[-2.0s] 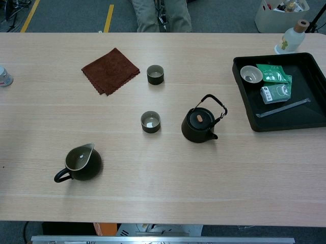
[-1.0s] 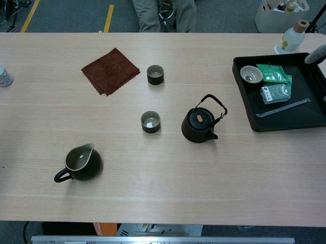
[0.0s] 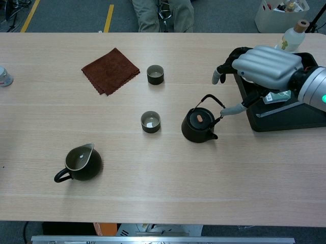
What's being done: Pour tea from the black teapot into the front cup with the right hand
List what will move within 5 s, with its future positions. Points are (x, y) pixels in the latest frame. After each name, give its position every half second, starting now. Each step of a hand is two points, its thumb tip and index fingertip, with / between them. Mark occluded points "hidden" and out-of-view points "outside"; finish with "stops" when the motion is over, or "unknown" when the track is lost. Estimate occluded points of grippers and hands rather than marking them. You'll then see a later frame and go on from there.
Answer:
black teapot: (201, 123) (201, 123) (201, 124) (203, 128) (206, 135) (205, 137) (205, 137) (205, 137) (202, 136) (201, 135) (197, 131)
right robot hand: (222, 113)/(214, 83) (207, 116)/(203, 90) (206, 121)/(202, 97) (220, 131)/(214, 106) (233, 146)/(224, 117) (235, 146)/(222, 114) (239, 141)/(219, 110) (234, 141)/(212, 111) (225, 146)/(203, 116) (225, 149)/(201, 120) (222, 135)/(194, 109)

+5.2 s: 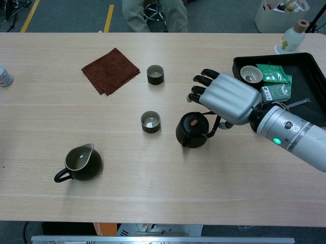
black teapot: (195, 129) (190, 127) (188, 127) (186, 126) (186, 126) (189, 125) (191, 123) (191, 123) (197, 122) (210, 120) (211, 119)
right robot hand: (219, 125)/(188, 101) (211, 120)/(182, 95) (196, 109)/(170, 80) (187, 113)/(160, 87) (170, 152)/(163, 122) (169, 157)/(168, 127) (172, 152)/(172, 124) (170, 148)/(171, 120) (171, 146)/(173, 118) (187, 132)/(190, 106) (190, 107)/(197, 84)

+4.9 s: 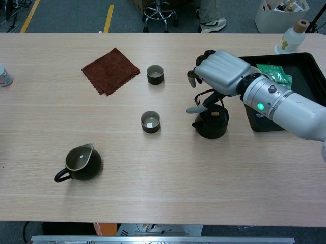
black teapot: (211, 119) (211, 119) (212, 121) (214, 125) (214, 125) (214, 126) (214, 126) (214, 126) (212, 123) (209, 114) (211, 102)
right robot hand: (187, 111)/(194, 86) (193, 108)/(200, 86) (194, 116)/(201, 95) (198, 118)/(204, 99) (204, 123)/(208, 101) (205, 131)/(207, 107) (204, 133)/(210, 111) (203, 131)/(213, 112) (197, 125)/(213, 110) (188, 108)/(212, 102) (190, 85)/(214, 87)

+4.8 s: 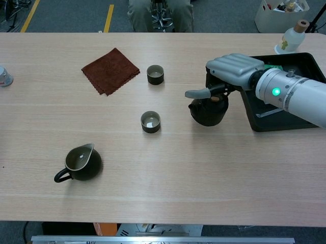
black teapot: (209, 106) (214, 97) (212, 91) (200, 92) (187, 91) (176, 89) (169, 89) (165, 91) (161, 92) stops
right robot hand: (186, 94)/(213, 93) (197, 72)/(216, 78) (195, 69)/(211, 73) (179, 75)/(194, 77) (165, 78)/(179, 79) (153, 81)/(167, 81) (147, 87)/(161, 86) (144, 93)/(157, 89) (142, 96)/(154, 92) stops

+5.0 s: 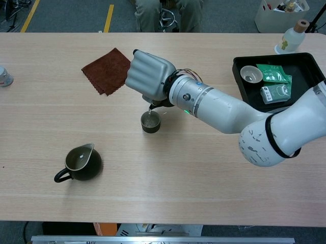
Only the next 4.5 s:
black teapot: (160, 90) (163, 95) (170, 101) (193, 100) (203, 103) (203, 107) (203, 108) stops
right robot hand: (143, 96)/(154, 91) (143, 99)/(156, 94) (149, 99)/(162, 94) (177, 93)/(191, 89) (191, 95)/(203, 91) (194, 103)/(203, 96) (195, 107)/(201, 98) (203, 93)/(195, 70) (288, 82)/(284, 54) outside

